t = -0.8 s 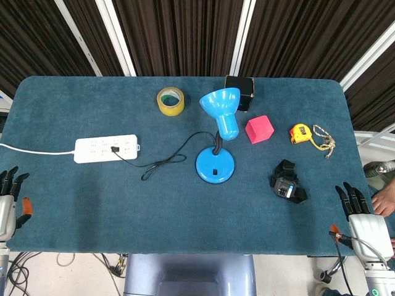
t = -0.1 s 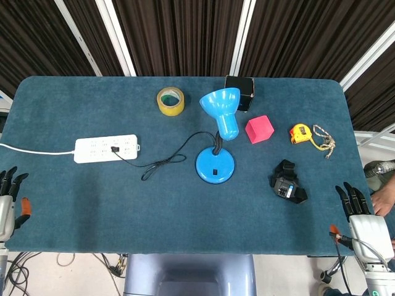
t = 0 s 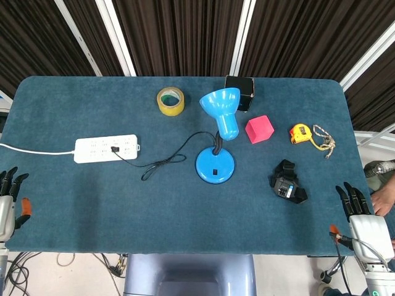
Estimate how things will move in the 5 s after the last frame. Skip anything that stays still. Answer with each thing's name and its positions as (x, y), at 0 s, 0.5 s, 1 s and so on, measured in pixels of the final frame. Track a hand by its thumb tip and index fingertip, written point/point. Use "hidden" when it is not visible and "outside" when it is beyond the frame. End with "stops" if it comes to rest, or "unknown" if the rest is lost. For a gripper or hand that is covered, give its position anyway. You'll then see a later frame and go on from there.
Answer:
right robot hand: (332, 225)/(337, 186) (321, 224)/(323, 184) (281, 202)/(274, 173) (247, 190)/(237, 167) (231, 189)/(222, 167) (227, 191)/(219, 169) (226, 193)/(217, 171) (226, 194)/(217, 172) (225, 195)/(217, 173) stops
human hand on the right: (394, 237)/(392, 241) (394, 235)/(381, 239) (394, 235)/(381, 240) outside outside outside outside outside outside outside (394, 234)/(389, 237)

